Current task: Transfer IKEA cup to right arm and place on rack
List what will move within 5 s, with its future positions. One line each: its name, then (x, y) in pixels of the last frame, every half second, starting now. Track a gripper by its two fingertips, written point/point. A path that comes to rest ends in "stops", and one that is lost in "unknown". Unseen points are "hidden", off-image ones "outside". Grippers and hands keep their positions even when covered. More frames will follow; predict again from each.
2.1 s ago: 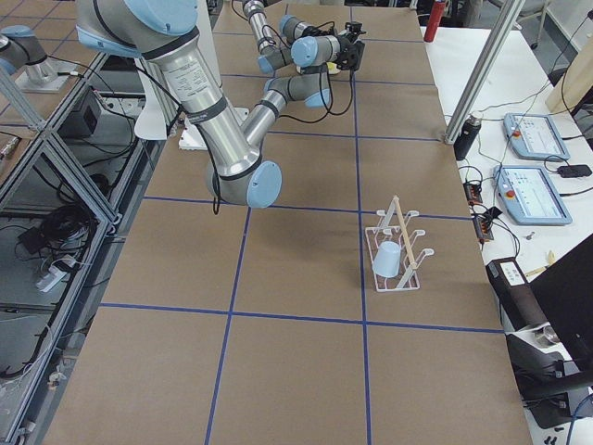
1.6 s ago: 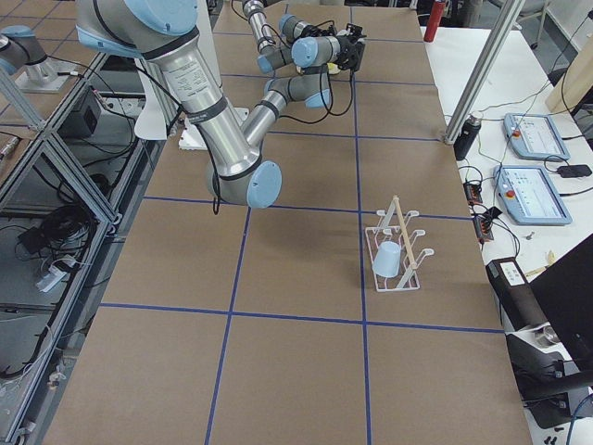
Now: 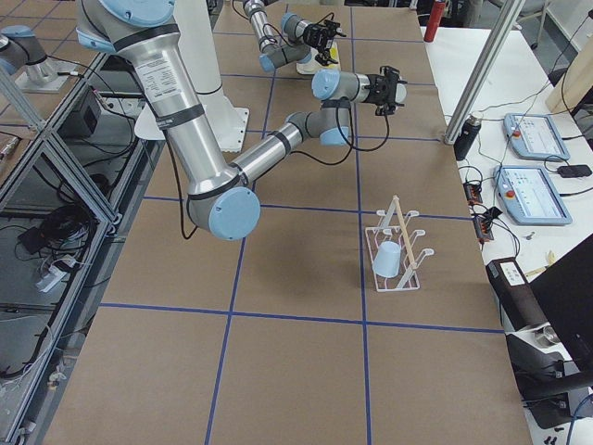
grey cup: (396, 93) (396, 143) (392, 171) (386, 194) (384, 213) (388, 219) (389, 222) (389, 222) (387, 222) (386, 222) (385, 227)
robot's left gripper: (338, 61)/(345, 36) (345, 63)/(349, 41) (349, 63)/(353, 42) (349, 64)/(353, 45) (349, 65)/(351, 49) (348, 67)/(351, 51) stops
robot's right gripper: (405, 83)/(403, 103) (408, 139)/(408, 157) (402, 183)/(403, 199) (399, 200)/(401, 215) (400, 207)/(401, 222) (404, 209)/(405, 223) (405, 213)/(406, 228) (405, 213)/(406, 227) (404, 211)/(405, 226) (401, 213)/(403, 227) (400, 215)/(402, 229)

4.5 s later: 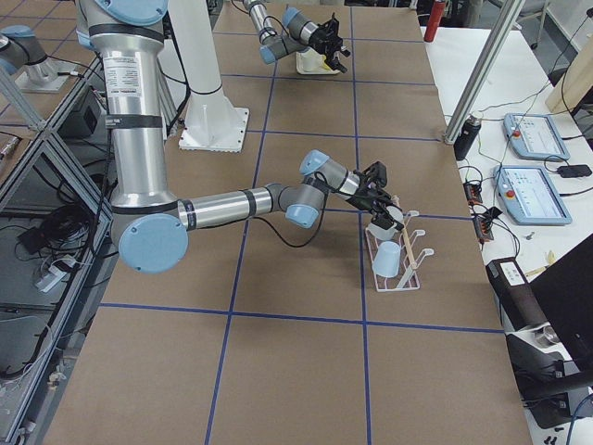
grey cup: (385, 222) (385, 227) (384, 231) (382, 235) (380, 238) stops
robot's left gripper: (346, 70)/(349, 55) (346, 70)/(349, 55) (346, 70)/(349, 55) (346, 70)/(349, 55) (346, 70)/(349, 55) (346, 68)/(349, 53) (345, 52)/(347, 42) (340, 28)/(338, 28) (336, 18)/(330, 24) (336, 26)/(329, 35) (339, 33)/(333, 41)
robot's right gripper: (401, 213)/(403, 227) (400, 215)/(402, 229) (399, 220)/(401, 235) (399, 223)/(401, 238) (398, 218)/(399, 239) (402, 204)/(405, 227) (400, 186)/(405, 211) (387, 151)/(390, 178) (384, 119)/(384, 147) (378, 103)/(377, 131) (376, 100)/(374, 128)

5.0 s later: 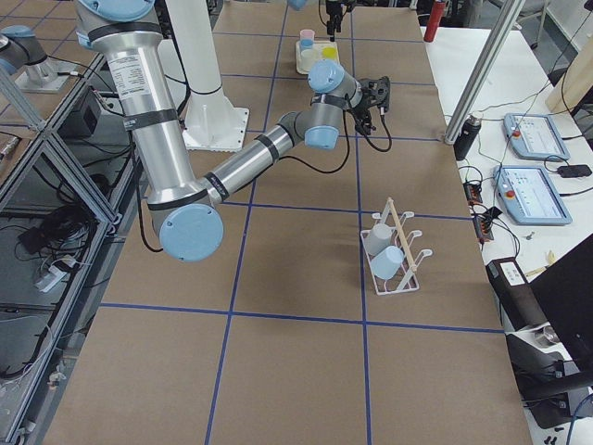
yellow cup: (329, 57) (329, 57) (329, 57) (329, 57) (331, 55) (333, 52) (343, 47) (359, 42) (369, 37) (365, 35) (362, 34)
robot's left gripper: (339, 32)/(333, 41) (340, 38)/(334, 46) (335, 45)/(330, 52) (334, 47)/(329, 53) (332, 49)/(330, 53) (332, 49)/(332, 49) (351, 32)/(351, 32) (365, 29)/(366, 29) (368, 39)/(368, 39) (367, 41)/(368, 40) (358, 40)/(358, 40)
robot's right gripper: (376, 100)/(374, 128) (376, 100)/(374, 128) (376, 101)/(374, 129) (376, 101)/(374, 129) (377, 102)/(374, 129) (377, 103)/(375, 131) (377, 103)/(375, 130) (380, 88)/(376, 116) (371, 63)/(365, 90) (365, 51)/(357, 76) (366, 49)/(359, 73)

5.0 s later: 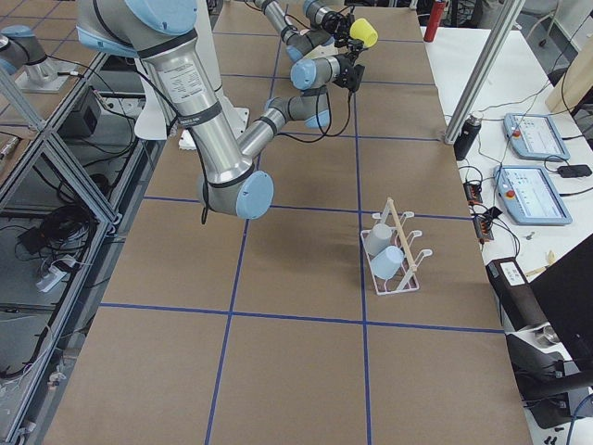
yellow cup: (362, 33) (362, 43) (361, 52) (359, 56) (358, 60) (358, 63) (358, 63) (363, 70) (373, 84) (382, 101) (380, 133)
robot's left gripper: (359, 39)/(359, 39) (354, 54)/(354, 53) (352, 59)/(352, 58) (350, 62)/(350, 61) (349, 65)/(349, 65) (347, 68)/(348, 67) (347, 67)/(348, 67) (344, 73)/(350, 60) (340, 76)/(349, 53) stops
robot's right gripper: (366, 49)/(359, 74) (367, 47)/(359, 72) (366, 48)/(358, 73) (365, 50)/(358, 74) (365, 50)/(357, 75) (365, 50)/(357, 75) (365, 51)/(358, 73) (365, 54)/(359, 71) (375, 54)/(370, 73) (390, 94)/(387, 114) (391, 134)/(390, 151)

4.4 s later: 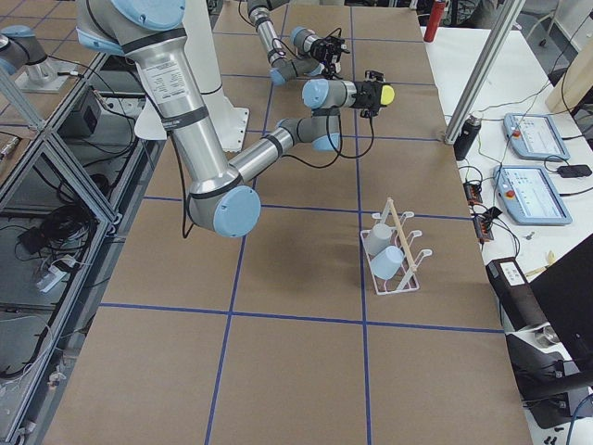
yellow cup: (382, 95) (381, 126) (379, 158) (377, 175) (373, 186) (373, 196) (375, 201) (377, 202) (379, 202) (381, 202) (386, 203)
robot's left gripper: (342, 76)/(348, 53) (345, 77)/(348, 55) (344, 68)/(345, 51) (345, 43)/(345, 36) (344, 37)/(344, 33) stops
robot's right gripper: (388, 84)/(385, 103) (391, 126)/(390, 144) (389, 151)/(389, 167) (385, 166)/(387, 181) (380, 179)/(383, 193) (381, 188)/(384, 202) (384, 193)/(387, 207) (385, 196)/(388, 209) (386, 196)/(389, 210) (388, 194)/(392, 207) (393, 195)/(397, 208)

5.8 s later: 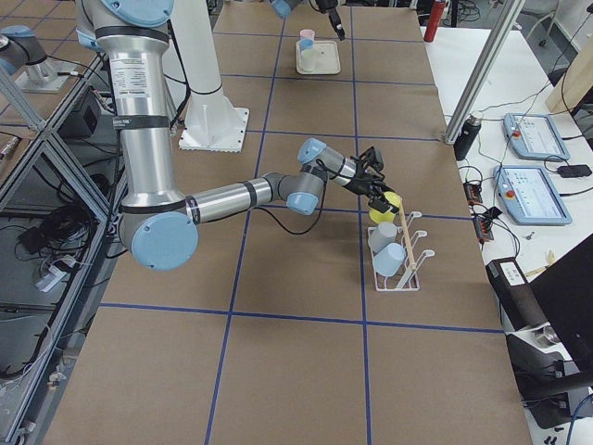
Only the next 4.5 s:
robot's left gripper: (343, 39)/(343, 35) (343, 39)/(343, 36) (341, 37)/(339, 35) (336, 23)/(330, 26) (328, 13)/(320, 20) (322, 16)/(313, 24) (319, 18)/(310, 26) (318, 18)/(309, 26) (318, 21)/(308, 28) (316, 25)/(307, 32)
robot's right gripper: (394, 196)/(398, 210) (392, 192)/(397, 210) (391, 180)/(398, 201) (385, 163)/(392, 185) (371, 147)/(378, 170) stops

